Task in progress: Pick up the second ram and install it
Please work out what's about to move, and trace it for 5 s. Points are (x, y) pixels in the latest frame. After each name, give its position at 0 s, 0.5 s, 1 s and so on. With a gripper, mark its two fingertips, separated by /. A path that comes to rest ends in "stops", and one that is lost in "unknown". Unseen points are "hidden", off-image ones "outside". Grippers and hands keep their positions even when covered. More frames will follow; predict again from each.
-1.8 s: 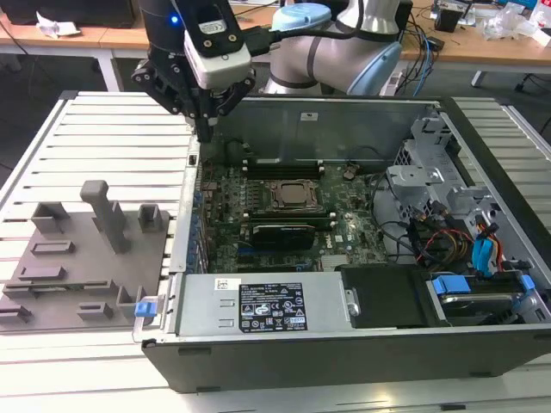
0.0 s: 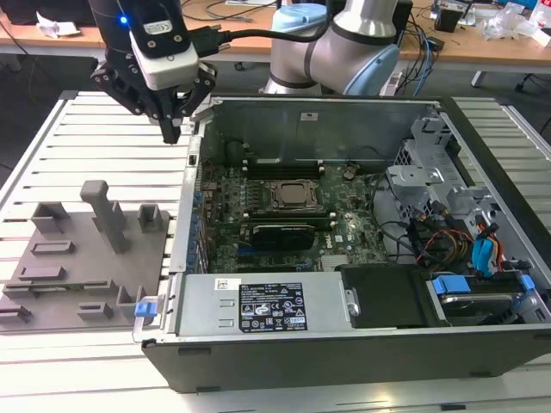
robot gripper: (168, 143)/(174, 142) (154, 143)/(161, 142) (141, 144)/(148, 143) (129, 144)/(136, 143) (117, 144)/(125, 143) (106, 145)/(114, 144) (92, 145)/(99, 144) (77, 146)/(85, 145) (63, 147)/(70, 146) (48, 149)/(55, 148) (35, 158)/(43, 157)

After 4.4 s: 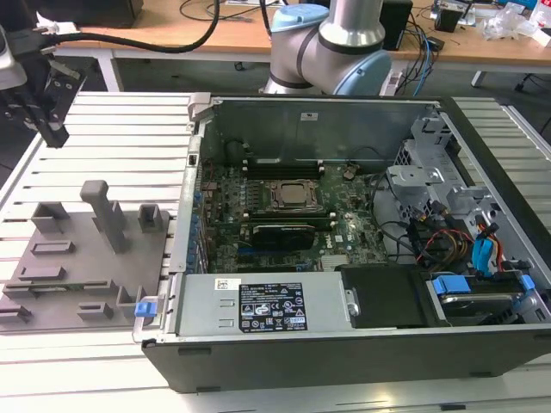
robot gripper: (52, 147)/(59, 146) (37, 156)/(44, 155) (30, 163)/(38, 162) (25, 169)/(33, 168) stops

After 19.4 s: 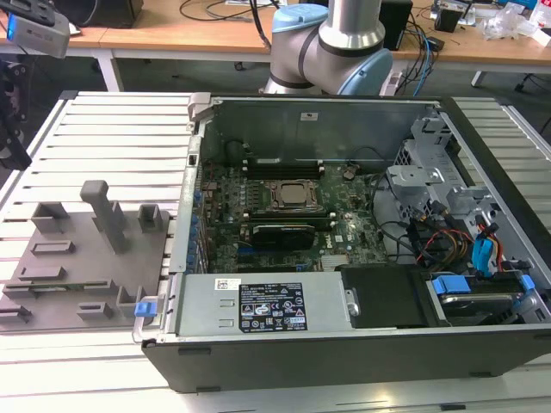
robot gripper: (24, 169)/(29, 163) (23, 170)/(30, 162) (22, 172)/(31, 162) (21, 176)/(33, 162) (20, 180)/(34, 162) (19, 184)/(36, 163) (20, 188)/(38, 165) (22, 192)/(39, 168) (24, 195)/(41, 172) (26, 199)/(42, 175) (27, 202)/(44, 178)

